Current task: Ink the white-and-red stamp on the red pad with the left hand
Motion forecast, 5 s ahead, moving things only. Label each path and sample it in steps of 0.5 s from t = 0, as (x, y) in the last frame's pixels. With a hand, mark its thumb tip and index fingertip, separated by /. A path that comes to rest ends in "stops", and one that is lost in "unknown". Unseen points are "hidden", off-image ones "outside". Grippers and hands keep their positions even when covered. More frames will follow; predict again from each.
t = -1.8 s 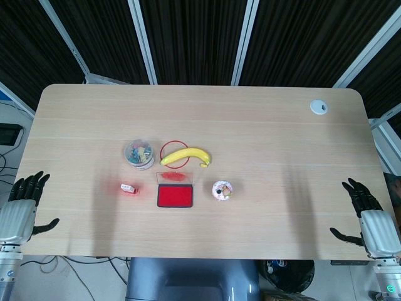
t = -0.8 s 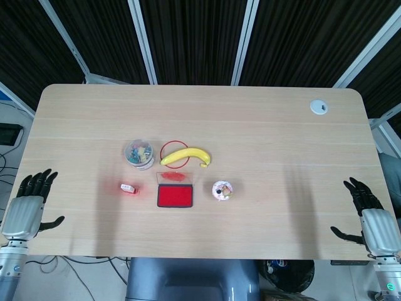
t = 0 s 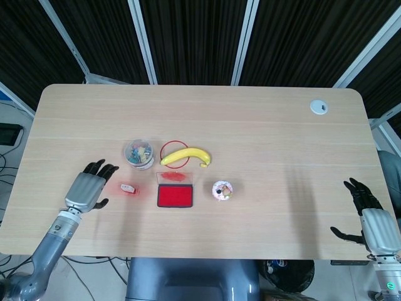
white-and-red stamp: (129, 189) (129, 189) (129, 189) (129, 189) (129, 189) (128, 191) (127, 190) (132, 187) (147, 189) (159, 189) (169, 190)
left robot hand: (107, 200)/(118, 167) (117, 198)/(127, 173) (125, 196)/(133, 179) (127, 196)/(133, 184) (126, 195)/(132, 185) (126, 194)/(131, 186) (127, 193)/(130, 186) (131, 191)/(134, 183) (146, 193)/(150, 184) (158, 193)/(163, 185) (168, 194)/(174, 187)

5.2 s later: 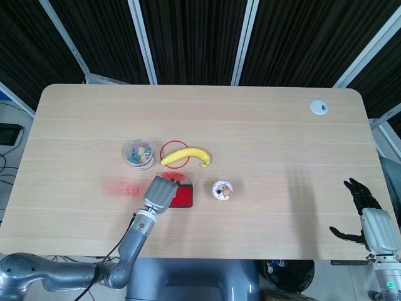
white-and-red stamp: hidden hidden hidden hidden hidden hidden hidden (167, 190) (143, 187) (129, 183) (131, 186)
left robot hand: (169, 196)/(174, 188) (169, 196)/(175, 190) (169, 196)/(175, 190) (170, 197)/(175, 190) (169, 198)/(175, 191) (168, 198)/(174, 192) (167, 198)/(174, 191) (166, 194)/(172, 186) (143, 191)/(146, 183) (129, 187)/(133, 178) (130, 191)/(134, 182)

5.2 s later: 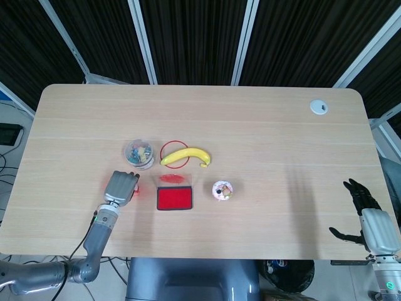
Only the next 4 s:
left robot hand: (130, 192)/(135, 183) (130, 193)/(134, 184) (130, 193)/(133, 184) (129, 193)/(134, 183) (129, 195)/(136, 180) (126, 198)/(136, 172) (106, 202)/(112, 165) (70, 209)/(66, 168) (53, 215)/(46, 174)

